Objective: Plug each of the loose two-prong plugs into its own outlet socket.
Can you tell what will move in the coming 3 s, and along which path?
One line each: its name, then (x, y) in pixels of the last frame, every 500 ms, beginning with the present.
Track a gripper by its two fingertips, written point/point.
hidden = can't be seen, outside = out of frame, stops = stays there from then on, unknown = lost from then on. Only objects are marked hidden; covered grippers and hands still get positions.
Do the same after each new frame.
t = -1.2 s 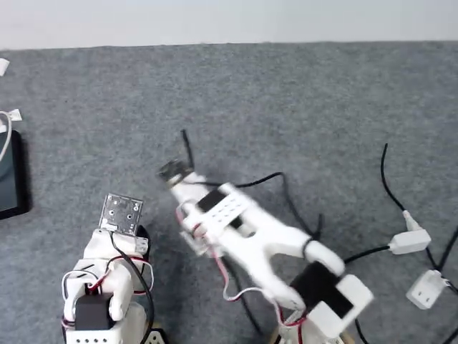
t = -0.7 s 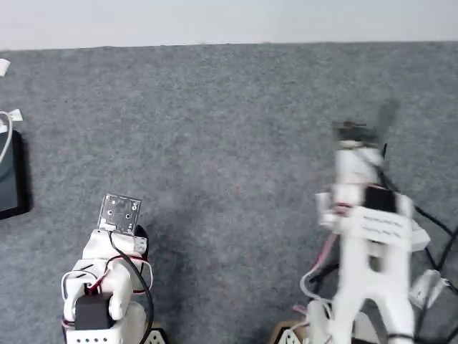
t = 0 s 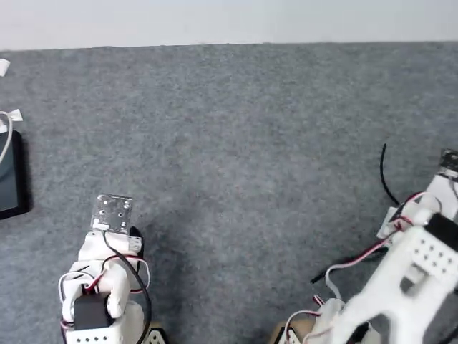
white plug and socket with black cords: (431, 231) (394, 219) (372, 211) stops
left gripper: (134, 229)/(120, 233) (135, 232)/(119, 235) (134, 235)/(117, 237) (131, 237)/(114, 239) stops
right gripper: (419, 221)/(437, 234) (372, 235)/(388, 240) (338, 244)/(354, 244) (331, 247)/(345, 244) stops

